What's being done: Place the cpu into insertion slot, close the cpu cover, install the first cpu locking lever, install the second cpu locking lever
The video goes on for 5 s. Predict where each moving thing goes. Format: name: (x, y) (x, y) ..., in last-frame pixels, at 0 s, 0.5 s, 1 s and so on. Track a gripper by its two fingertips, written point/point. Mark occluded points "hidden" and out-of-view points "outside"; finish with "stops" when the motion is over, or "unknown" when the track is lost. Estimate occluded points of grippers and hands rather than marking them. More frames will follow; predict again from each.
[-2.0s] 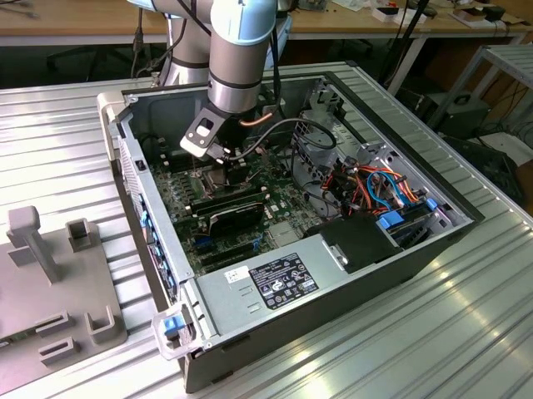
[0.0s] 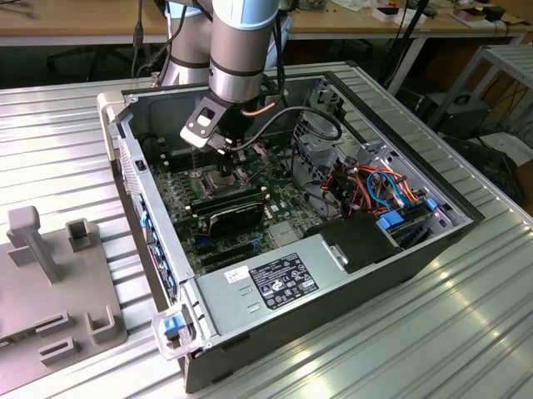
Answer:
gripper: (228, 176)/(222, 165) (225, 171)/(225, 171) (225, 171)/(225, 171) (225, 171)/(224, 171) (225, 171)/(224, 171) (225, 167)/(225, 167) (227, 156)/(226, 156) (227, 155)/(227, 154) (231, 154)/(231, 153) (241, 151)/(241, 151) (243, 149)/(243, 149)

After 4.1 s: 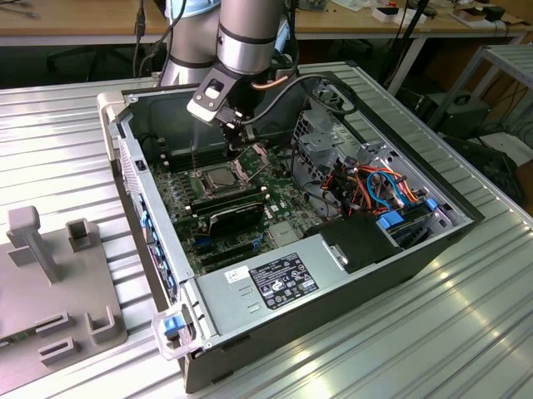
gripper: (232, 153)/(232, 153) (242, 151)/(242, 151) (244, 148)/(244, 148) (248, 146)/(248, 146) (257, 144)/(257, 144) (263, 143)/(263, 143) (269, 142)/(269, 141) (272, 142)/(272, 141) (272, 144)/(272, 144) (271, 149)/(271, 148) (261, 153)/(261, 152)

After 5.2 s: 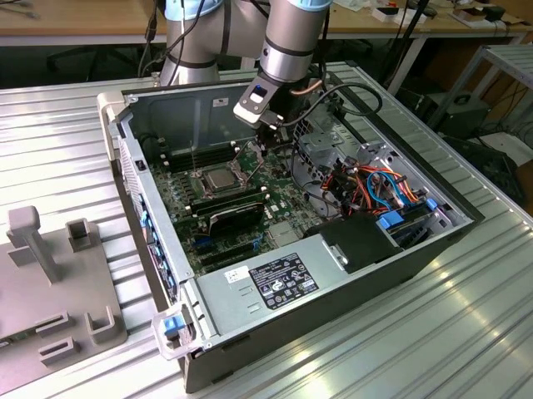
metal CPU cover frame: (247, 161) (247, 161) (246, 161) (245, 161) (243, 160) (242, 160) (237, 165) (232, 169) (227, 173) (222, 177) (221, 178)
gripper: (261, 153)/(261, 152) (261, 153)/(261, 153) (259, 153)/(259, 153) (255, 154)/(255, 154) (253, 155)/(253, 154) (250, 155)/(250, 155) (247, 156)/(247, 156) (243, 157)/(243, 157) (242, 157)/(242, 157) (240, 158)/(239, 158) (234, 161)/(234, 161)

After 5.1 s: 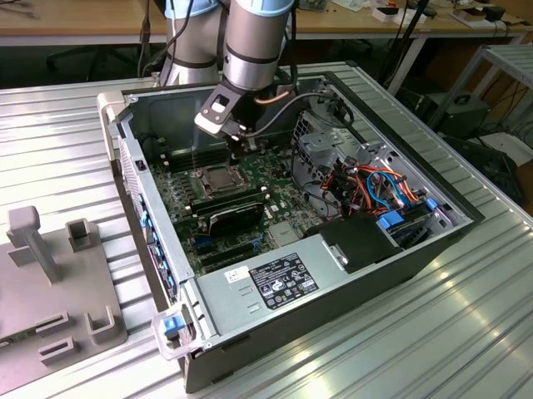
gripper: (233, 162)/(233, 161) (231, 165)/(230, 165) (228, 168)/(228, 167) (224, 169)/(224, 169) (219, 171)/(219, 170) (215, 172)/(215, 171) (212, 173)/(212, 173) (212, 175)/(211, 174) (212, 174)/(212, 174) (212, 173)/(212, 173) (217, 172)/(217, 172)

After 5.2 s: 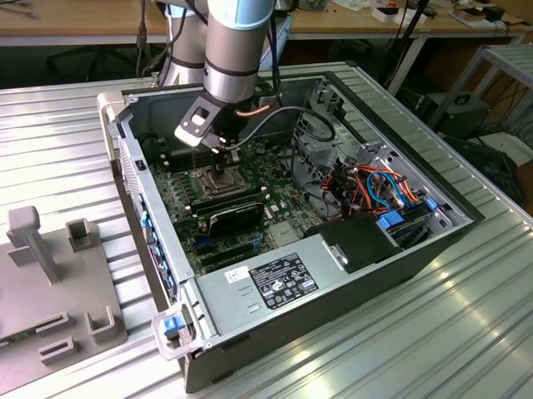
gripper: (219, 172)/(219, 172) (221, 172)/(221, 172) (221, 172)/(221, 172) (221, 172)/(221, 172) (222, 172)/(221, 171) (222, 166)/(222, 166) (222, 166)/(222, 165) (223, 165)/(222, 165) (223, 161)/(223, 161) stops

